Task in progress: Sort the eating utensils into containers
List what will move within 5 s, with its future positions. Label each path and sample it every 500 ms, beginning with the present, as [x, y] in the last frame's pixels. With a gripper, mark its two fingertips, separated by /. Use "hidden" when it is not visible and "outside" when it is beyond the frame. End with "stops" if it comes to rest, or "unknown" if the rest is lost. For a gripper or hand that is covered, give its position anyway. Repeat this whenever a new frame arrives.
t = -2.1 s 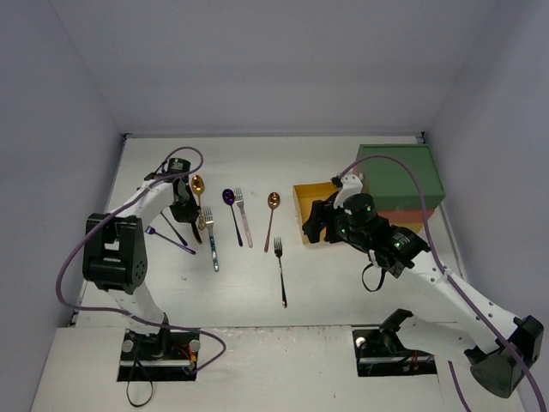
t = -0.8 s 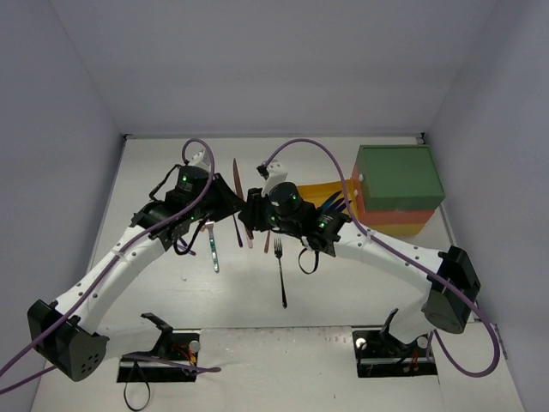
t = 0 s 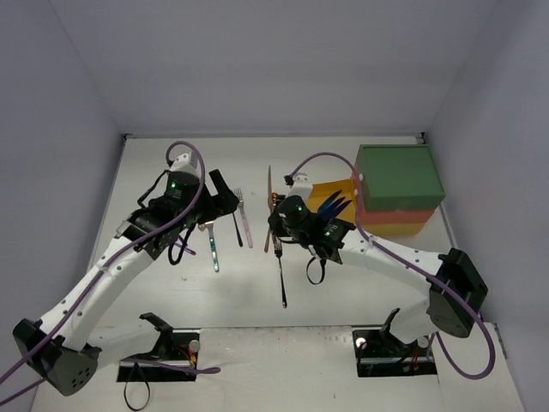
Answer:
copper knife: [272, 206] [334, 198] hidden [330, 213] [330, 213] [336, 211] [345, 210] hidden hidden hidden hidden
yellow drawer: [326, 211] [326, 211] [326, 211] [326, 211] [326, 211] [334, 210] [343, 209] [364, 208] [380, 207] [384, 207] [384, 207]
robot's left gripper: [210, 209]/[237, 200] [147, 220]/[182, 213] [141, 229]/[176, 225] stops
robot's right gripper: [270, 218]/[273, 218] [325, 205]/[327, 207] [322, 217]/[324, 219] [301, 208]/[313, 213] [270, 204]/[283, 202] [285, 208]/[297, 206] [299, 205]/[312, 203] [317, 203]/[337, 202] [327, 204]/[353, 202] [330, 207]/[355, 204] [330, 190]/[353, 183]

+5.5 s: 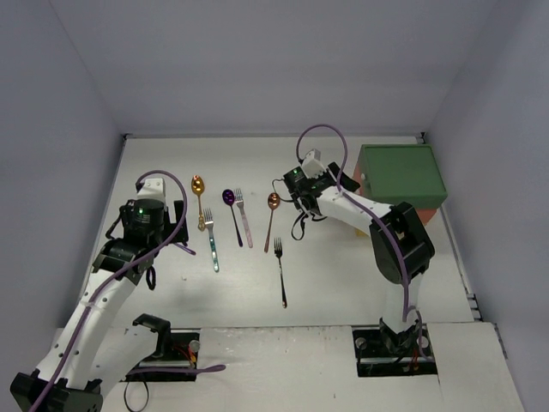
robot's left gripper: [143, 230]/[178, 226] [144, 230]/[179, 226] [144, 230]/[179, 226] [152, 227]/[187, 226] [242, 193]/[264, 212] [276, 180]/[293, 201] [231, 185]/[256, 207] [223, 190]/[248, 212] [196, 183]/[227, 199] [186, 179]/[220, 194] [186, 179]/[219, 194]
robot's right gripper: [346, 192]/[359, 185] [352, 195]/[359, 188] [347, 195]/[355, 189] [339, 183]/[354, 180] [348, 169]/[377, 167] [352, 173]/[373, 174] [338, 175]/[355, 171] [341, 185]/[353, 177] [343, 199]/[348, 190] [356, 200]/[360, 191] [356, 196]/[360, 188]

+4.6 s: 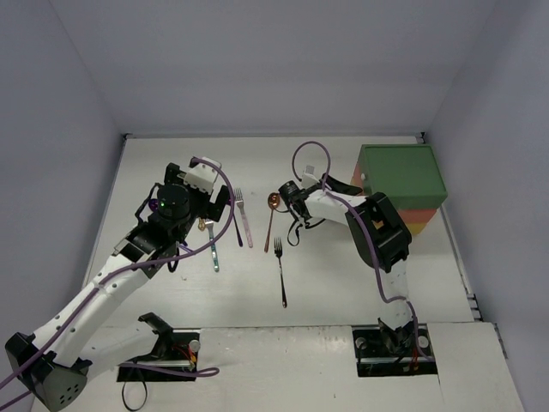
red drawer: [386, 195] [386, 195] [386, 195] [382, 195] [372, 195] [363, 195] [357, 195] [356, 196] [351, 196] [347, 195] [343, 195]
robot's left gripper: [186, 179]/[219, 194] [186, 179]/[219, 194] [187, 180]/[220, 194] [187, 180]/[220, 194] [183, 180]/[217, 194] [169, 180]/[205, 191] [166, 178]/[203, 188] [171, 179]/[206, 190] stops
robot's right gripper: [356, 199]/[361, 190] [356, 197]/[359, 189] [358, 196]/[361, 189] [358, 194]/[359, 190] [330, 195]/[332, 192] [300, 196]/[315, 182] [311, 180]/[336, 176] [307, 192]/[331, 191] [298, 193]/[321, 193] [291, 192]/[313, 191] [289, 188]/[313, 186]

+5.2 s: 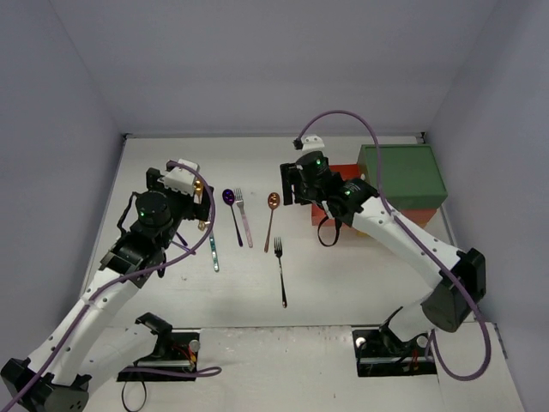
dark metal fork: [281, 271] [281, 271] [280, 272] [282, 264] [314, 207] [334, 178] [336, 188] [336, 196] stops
robot's left gripper: [171, 181]/[206, 192] [146, 208]/[184, 216] stops
robot's right gripper: [286, 192]/[308, 188] [277, 255]/[292, 251] [274, 266]/[282, 265] [275, 264]/[277, 263] [300, 180]/[303, 181] [343, 166]/[345, 167] [338, 178]/[342, 181] [317, 178]/[331, 183] [252, 194]/[268, 191] [238, 219]/[252, 214] [242, 218]/[249, 216]

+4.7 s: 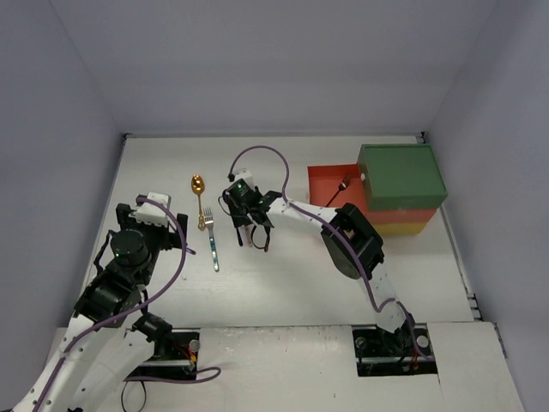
pink-handled fork: [244, 217] [247, 214] [252, 196] hidden hidden hidden [337, 197] stops
teal-handled fork: [212, 239] [212, 239] [212, 239] [212, 239] [212, 239] [212, 239] [212, 239] [212, 239] [212, 239] [212, 239] [221, 214]
robot's left gripper: [144, 212]/[181, 219] [145, 212]/[182, 219] [145, 212]/[182, 219] [146, 212]/[183, 219] [147, 212]/[183, 219] [147, 212]/[184, 219] [147, 212]/[184, 219] [166, 232]/[198, 232] [197, 244]/[217, 241] [205, 247]/[217, 244] [213, 231]/[216, 231]
robot's right gripper: [239, 220]/[252, 215] [243, 216]/[246, 215] [249, 195]/[253, 195] [315, 160]/[319, 162] [330, 180]/[333, 182] [328, 186]/[337, 191] [316, 179]/[329, 182] [297, 192]/[313, 192] [313, 205]/[329, 204] [325, 207]/[342, 207] [340, 207]/[357, 208]

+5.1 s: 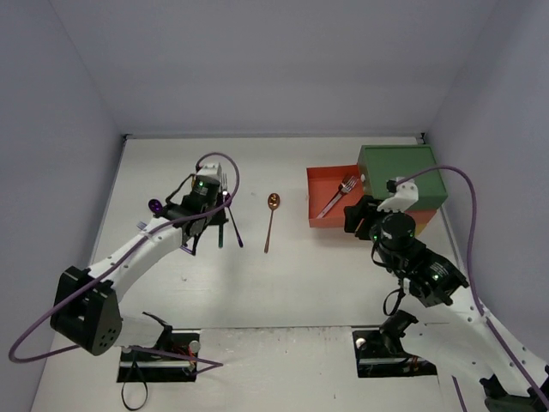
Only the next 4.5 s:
teal-handled fork: [222, 210] [284, 157] [335, 160] [335, 170] [335, 186] [335, 195] stops
robot's left gripper: [220, 214]/[224, 214] [283, 160]/[286, 162] [334, 166]/[337, 167] [336, 175]/[339, 176] [330, 193]/[333, 194] [331, 188]/[341, 194] [271, 172]/[298, 177] [171, 221]/[192, 211] [162, 239]/[173, 227] [159, 242]/[167, 232]
robot's right gripper: [348, 206]/[365, 208] [371, 210]/[389, 213] [372, 217]/[390, 219] [376, 222]/[395, 224] [377, 223]/[396, 226] [377, 223]/[396, 226] [373, 220]/[394, 223] [365, 222]/[387, 223] stops

